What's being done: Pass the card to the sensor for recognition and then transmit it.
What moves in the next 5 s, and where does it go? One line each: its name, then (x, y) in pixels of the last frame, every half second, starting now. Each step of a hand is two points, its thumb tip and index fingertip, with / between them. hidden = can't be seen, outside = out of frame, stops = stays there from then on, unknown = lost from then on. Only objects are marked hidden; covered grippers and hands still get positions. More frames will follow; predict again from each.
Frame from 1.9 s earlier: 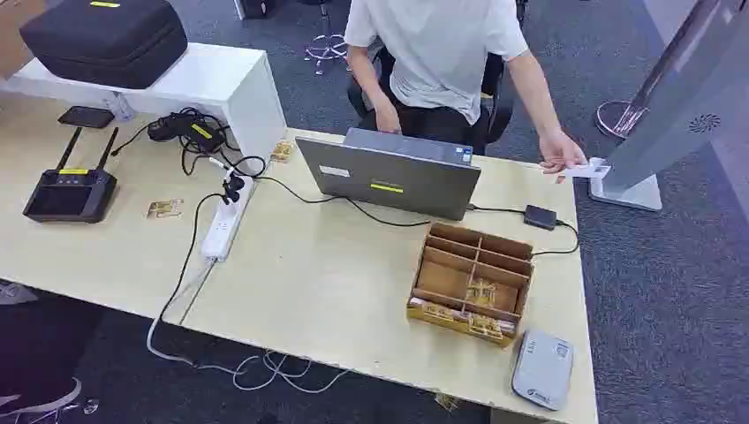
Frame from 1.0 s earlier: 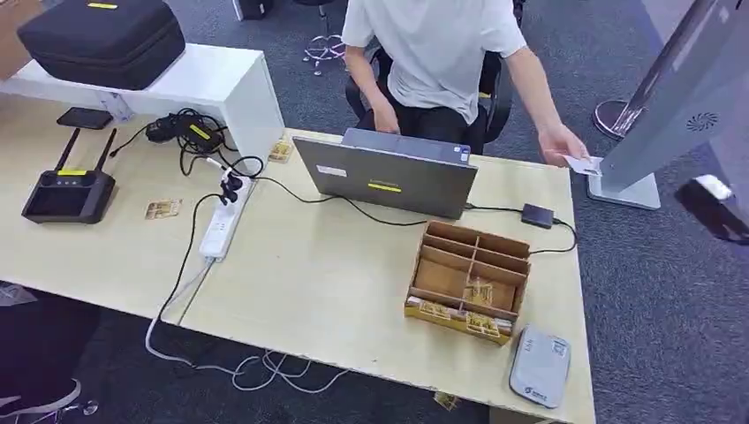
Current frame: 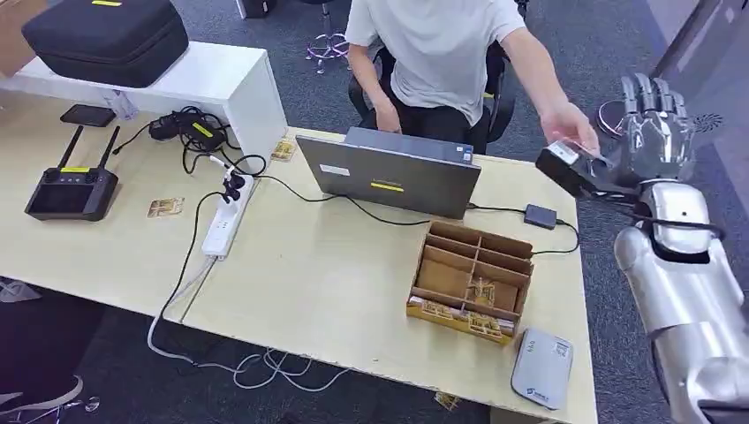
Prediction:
white ID card: (588, 152) (564, 149) (561, 175) (559, 202) (556, 228) (566, 290) (579, 327) (570, 339) (558, 347) (552, 338) (556, 307)
robot hand: (585, 160)/(626, 78) (555, 158)/(584, 100) (555, 184)/(573, 141) (556, 210)/(563, 182) (556, 235)/(552, 224) (570, 300)/(569, 287) (582, 336)/(583, 324) (572, 346)/(573, 334) (551, 354)/(554, 341) (541, 345)/(543, 332) (552, 310)/(549, 300)
human hand on the left: (399, 130)/(392, 139) (399, 130)/(392, 139) (404, 122)/(399, 131) (409, 114)/(406, 123) (414, 105)/(413, 115) (413, 102)/(412, 110) (415, 100)/(414, 108) (414, 99)/(412, 108) (412, 100)/(411, 108) (412, 102)/(409, 111) (411, 105)/(406, 115)
human hand on the right: (586, 143)/(565, 143) (563, 144)/(543, 150) (514, 133)/(502, 140) (465, 121)/(460, 130) (417, 110)/(419, 121) (417, 102)/(417, 112) (418, 100)/(417, 110) (417, 98)/(415, 109) (415, 99)/(414, 110) (424, 98)/(421, 109) (448, 94)/(441, 103)

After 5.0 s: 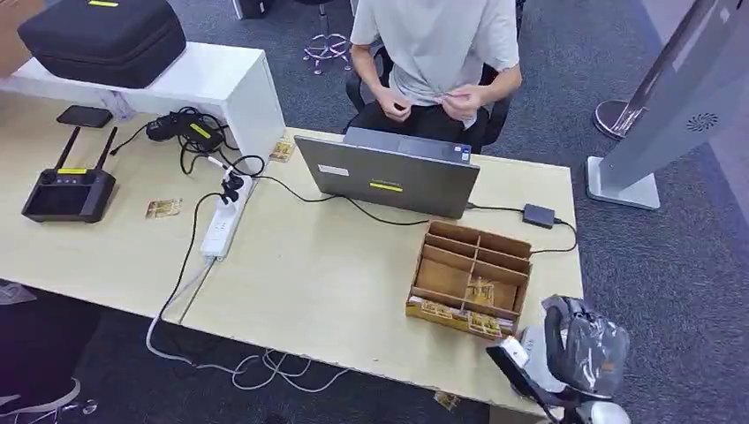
white ID card: (556, 307) hidden hidden (499, 177) stops
robot hand: (552, 310)/(549, 300) (572, 190)/(574, 172) (576, 126)/(586, 89) (543, 159)/(573, 81) (532, 230)/(572, 158) (520, 328)/(539, 260) (512, 353)/(523, 284) (501, 367)/(508, 298) (476, 366)/(479, 297) (465, 364)/(466, 295) (471, 357)/(473, 290)
human hand on the left: (411, 105)/(406, 115) (407, 116)/(402, 125) (404, 123)/(398, 132) (404, 124)/(398, 132) (404, 123)/(399, 131) (405, 121)/(401, 130) (410, 119)/(405, 128) stops
human hand on the right: (448, 94)/(441, 103) (527, 113)/(517, 130) (562, 125)/(552, 146) (500, 148)/(507, 163) (496, 150)/(506, 167) (427, 123)/(432, 133) (416, 119)/(419, 128) stops

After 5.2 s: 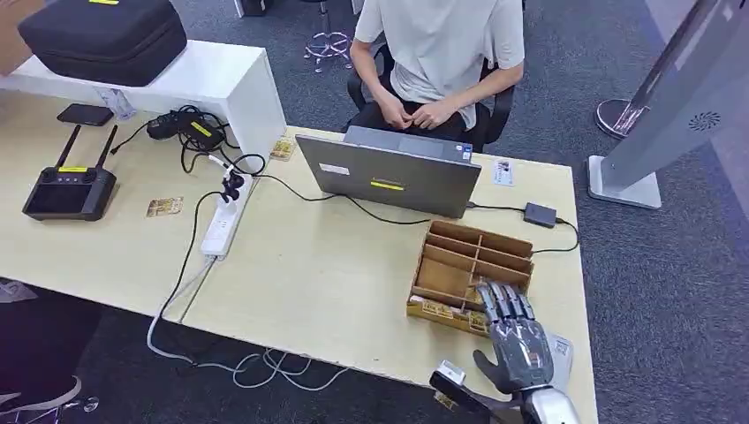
gold printed card: (485, 324) (485, 324) (483, 322) (481, 316) (500, 239) (526, 154) (537, 137) (540, 157) (542, 178) (539, 181) (536, 180)
robot hand: (476, 351)/(481, 285) (479, 349)/(482, 281) (480, 334)/(480, 313) (477, 322)/(480, 305) (494, 247)/(496, 230) (519, 161)/(523, 143) outside outside outside outside outside
human hand on the right: (413, 117)/(417, 125) (412, 117)/(415, 125) (410, 117)/(415, 125) (413, 114)/(415, 122) (465, 130)/(471, 145) (513, 138)/(511, 165) (524, 139)/(519, 169) (524, 147)/(529, 172) (525, 155)/(540, 175) (461, 136)/(470, 149) (413, 121)/(415, 129)

